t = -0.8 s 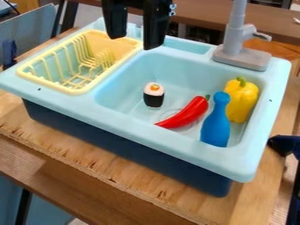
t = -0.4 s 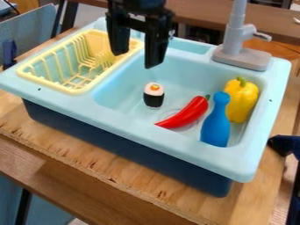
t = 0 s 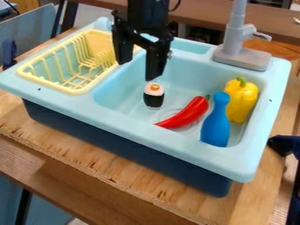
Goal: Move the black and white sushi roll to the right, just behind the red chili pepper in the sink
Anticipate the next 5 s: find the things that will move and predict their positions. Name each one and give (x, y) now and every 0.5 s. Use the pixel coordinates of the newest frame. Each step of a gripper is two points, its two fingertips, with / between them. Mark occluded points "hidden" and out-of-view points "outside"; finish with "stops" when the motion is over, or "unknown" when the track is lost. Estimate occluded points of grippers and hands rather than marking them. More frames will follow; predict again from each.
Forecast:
black and white sushi roll: (154, 95) (154, 95) (154, 95) (154, 95) (154, 94) (152, 95) (149, 96) (156, 92) (173, 90) (178, 92) (177, 94)
black robot gripper: (125, 63)/(152, 79) (129, 72)/(156, 87) (134, 81)/(159, 95) (137, 84)/(162, 96) (139, 82)/(165, 93) (139, 87)/(162, 97) (138, 95)/(155, 103) (147, 90)/(161, 99) (165, 89)/(177, 97) (168, 91)/(183, 100) (167, 87)/(188, 98)

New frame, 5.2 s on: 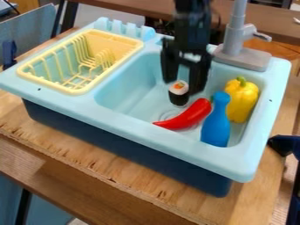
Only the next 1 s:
black robot gripper: (170, 82)/(195, 93) (135, 36)/(167, 50) (101, 36)/(135, 45)

